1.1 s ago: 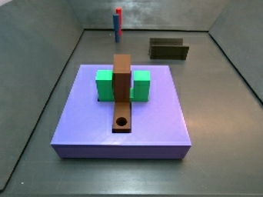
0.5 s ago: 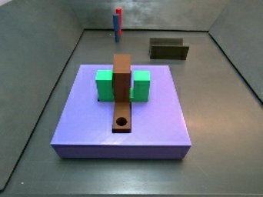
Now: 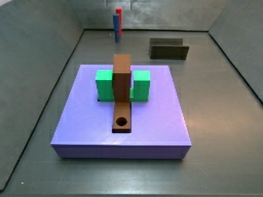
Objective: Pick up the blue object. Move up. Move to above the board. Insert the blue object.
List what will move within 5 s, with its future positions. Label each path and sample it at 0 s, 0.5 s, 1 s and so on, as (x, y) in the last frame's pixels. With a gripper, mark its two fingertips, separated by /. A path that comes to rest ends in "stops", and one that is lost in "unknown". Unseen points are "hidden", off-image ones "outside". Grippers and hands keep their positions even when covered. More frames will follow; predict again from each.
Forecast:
blue peg: (116, 28) (117, 28) (118, 27) (118, 27) (119, 25) (119, 23) (119, 15) (120, 2) hidden hidden hidden
gripper: (130, 9)/(106, 7) (128, 20)/(106, 18) (124, 25)/(110, 23) (124, 23)/(114, 22) (124, 23)/(114, 22) (125, 22)/(115, 21) (125, 12)/(115, 11) outside outside outside outside

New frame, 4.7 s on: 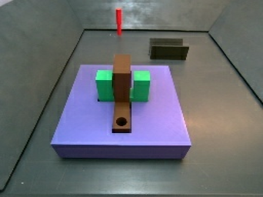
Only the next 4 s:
blue peg: hidden hidden (129, 22) (125, 48) (123, 76) (125, 92) (125, 98) (123, 100) (124, 110)
gripper: outside outside outside (136, 35)/(107, 35) (135, 68)/(108, 68) (141, 96)/(115, 95) (134, 95)/(109, 93) (135, 95)/(110, 94) (133, 105)/(109, 104)

